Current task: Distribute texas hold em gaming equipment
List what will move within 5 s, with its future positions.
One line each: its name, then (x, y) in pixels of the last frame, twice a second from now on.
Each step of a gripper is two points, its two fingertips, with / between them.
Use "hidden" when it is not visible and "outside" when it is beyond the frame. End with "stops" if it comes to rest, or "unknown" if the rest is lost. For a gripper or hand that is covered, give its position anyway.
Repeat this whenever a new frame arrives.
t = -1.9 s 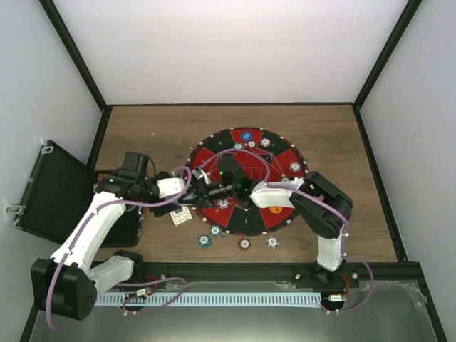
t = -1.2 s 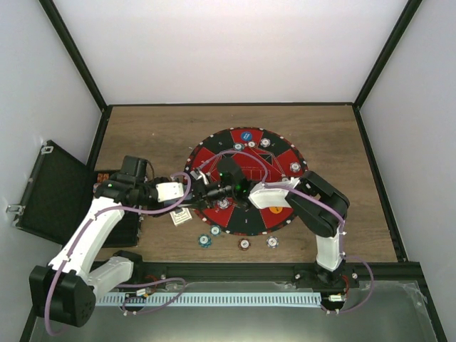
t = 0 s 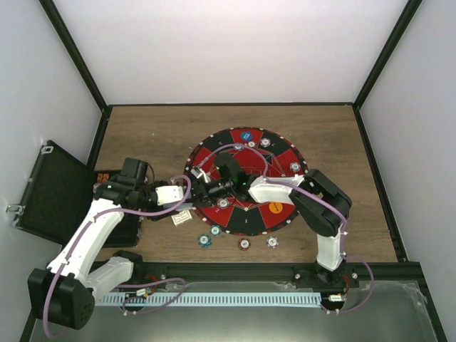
blue-backed playing card: (182, 203) (186, 201) (190, 198) (201, 183) (197, 173) (195, 174) stops
robot's right gripper: (180, 200)/(186, 204) (189, 199)/(194, 201) (193, 197)/(194, 197) (211, 181)/(211, 181) (204, 165)/(204, 165) (198, 170)/(204, 174) (197, 183)/(209, 188) (187, 209)/(197, 214) (181, 211)/(189, 216) (175, 207)/(182, 213) (172, 205)/(178, 210)

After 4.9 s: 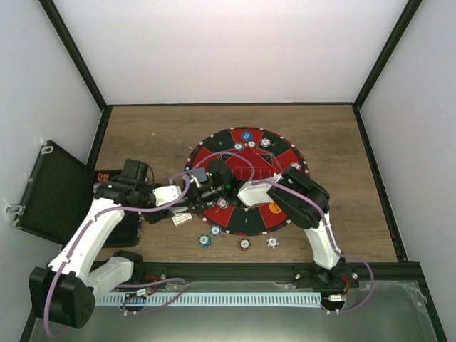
blue-backed playing card: (177, 204) (177, 204) (179, 203) (183, 201) (189, 199) (211, 174) (239, 132) (245, 135) stops
robot's right gripper: (171, 206)/(177, 211) (181, 199)/(186, 204) (177, 198)/(183, 203) (181, 197)/(185, 202) (191, 195)/(191, 195) (218, 169)/(218, 169) (246, 128)/(246, 128) (249, 130)/(252, 134) (251, 123)/(261, 132) (206, 187)/(218, 193) (189, 206)/(197, 212)

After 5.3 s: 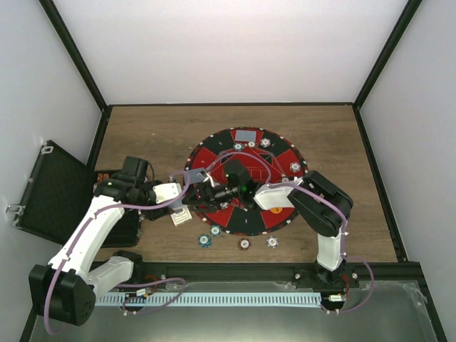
blue-backed playing card: hidden (177, 202) (178, 203) (185, 200) (193, 198) (220, 200) (246, 201) (269, 203) stops
robot's right gripper: (183, 203)/(189, 209) (175, 203)/(181, 209) (170, 201)/(175, 207) (184, 195)/(187, 199) (193, 194)/(194, 194) (230, 182)/(230, 182) (263, 193)/(263, 193) (272, 198)/(278, 204) (271, 174)/(281, 182) (198, 200)/(207, 206) (180, 206)/(187, 213)

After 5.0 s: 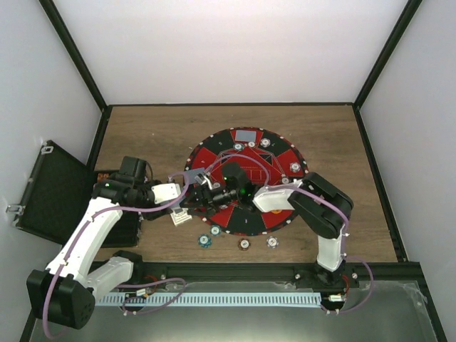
blue-backed playing card: hidden (176, 202) (176, 202) (184, 197) (193, 190) (199, 180) (199, 170) (202, 166) (212, 170) stops
robot's right gripper: (180, 206)/(187, 213) (173, 203)/(179, 210) (172, 201)/(178, 207) (184, 197)/(188, 201) (192, 192)/(193, 193) (209, 176)/(209, 176) (201, 167)/(202, 167) (202, 162)/(208, 167) (205, 157)/(217, 162) (209, 167)/(223, 173) (215, 162)/(228, 169)

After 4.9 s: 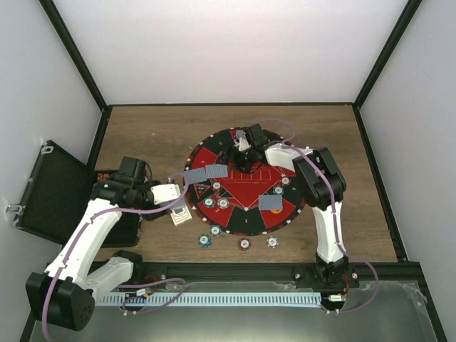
blue-backed playing card: (217, 171) (206, 172) (197, 175) stops
blue-backed playing card: hidden hidden hidden hidden hidden hidden (176, 202) (180, 200) (186, 197) (193, 191) (212, 163)
robot's right gripper: (216, 163)/(230, 169) (204, 165)/(216, 171) (195, 168)/(207, 173) (205, 164)/(218, 170) (198, 197)/(208, 204) (180, 202)/(189, 209) (167, 201)/(175, 209) (174, 200)/(180, 206) (183, 197)/(185, 199) (190, 192)/(190, 193) (209, 171)/(209, 171)

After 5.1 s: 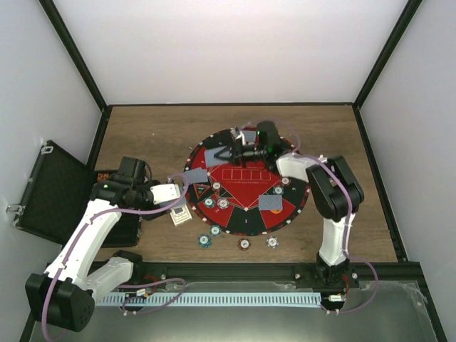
blue-backed playing card: (217, 156) (242, 134) stops
blue-backed playing card: hidden hidden hidden hidden hidden hidden hidden (178, 200) (184, 197) (189, 194) (192, 192)
robot's right gripper: (215, 157)/(215, 157) (240, 133)/(241, 134) (243, 130)/(247, 135) (248, 117)/(258, 124) (207, 177)/(217, 183) (185, 199)/(194, 205) (172, 203)/(180, 210) (174, 200)/(180, 206) (185, 198)/(188, 201) (188, 196)/(188, 196) (204, 191)/(204, 191)

